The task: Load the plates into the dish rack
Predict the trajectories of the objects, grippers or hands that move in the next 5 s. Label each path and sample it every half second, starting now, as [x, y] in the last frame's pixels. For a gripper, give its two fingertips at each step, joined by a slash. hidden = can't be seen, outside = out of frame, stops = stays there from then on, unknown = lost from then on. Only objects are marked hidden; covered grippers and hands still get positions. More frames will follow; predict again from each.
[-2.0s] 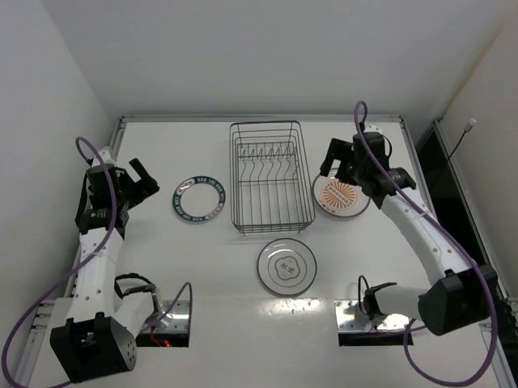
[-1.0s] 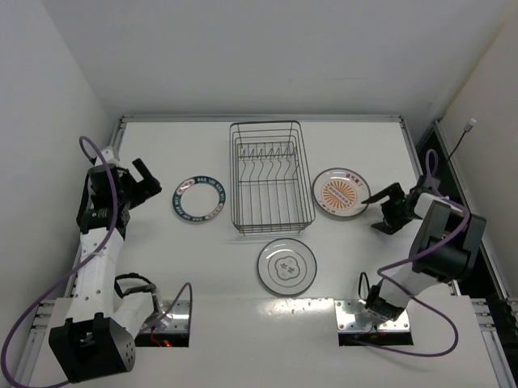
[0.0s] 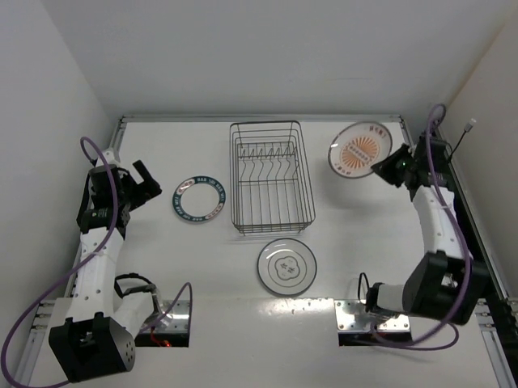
orange sunburst plate: [360, 150] [326, 139] [308, 139] [296, 144] [292, 151] stops
white plate with thin dark rim: [287, 267] [287, 267] [287, 267] [287, 267] [287, 267] [287, 267] [286, 267] [285, 263] [292, 255] [295, 176] [287, 129]
right gripper: [372, 167]/[374, 171] [338, 151]/[341, 154] [315, 145]/[319, 148] [295, 147]/[300, 148] [294, 168]/[308, 167] [316, 247]/[336, 250] [309, 257]/[326, 266] [308, 259]/[313, 262] [315, 249]/[318, 252] [321, 170]/[325, 173] [296, 126]/[300, 129]

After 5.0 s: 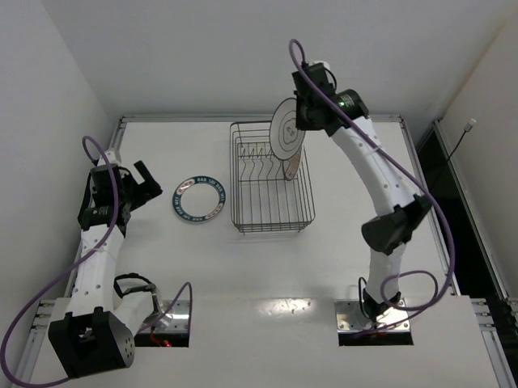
white plate with thin dark rim: [287, 129] [288, 138] [285, 152] stops
teal-rimmed plate with lettering: [199, 199] [199, 199] [199, 199] [199, 199] [199, 199] [195, 189] [190, 179] [199, 168] [221, 176] [246, 179] [285, 126]
left gripper: [138, 162]/[161, 191] [138, 162]/[162, 191] [139, 162]/[162, 191] [143, 165]/[164, 192] [183, 216]/[172, 237] [181, 205]/[174, 217] [177, 195]/[174, 199] [182, 186]/[181, 189] [201, 194]/[199, 198] [217, 199]/[209, 209] [170, 164]/[200, 190]
right gripper: [296, 126]/[300, 129] [286, 136]/[291, 137] [276, 150]/[280, 151] [269, 161]/[282, 159] [306, 198]/[322, 199] [308, 205]/[325, 205] [311, 209]/[329, 209] [296, 205]/[310, 205] [278, 195]/[286, 197] [269, 183]/[272, 186] [300, 140]/[303, 143]

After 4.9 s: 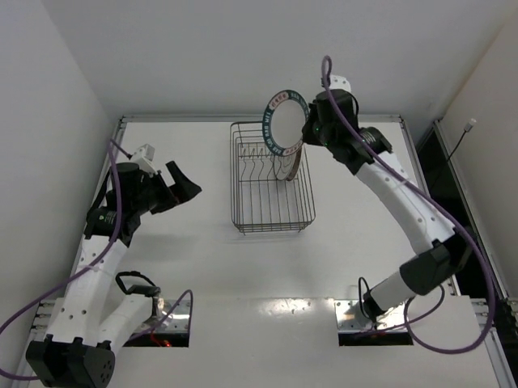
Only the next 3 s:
teal-rimmed plate with lettering: [286, 123] [282, 146] [277, 148] [279, 144] [276, 146] stops
left gripper: [171, 162]/[201, 189] [169, 170]/[192, 198] stops
right gripper: [303, 138]/[306, 141] [284, 150]/[288, 152] [273, 153]/[277, 154] [271, 145]/[275, 146] [268, 145]/[272, 146] [261, 158]/[273, 156] [298, 177]/[314, 175]

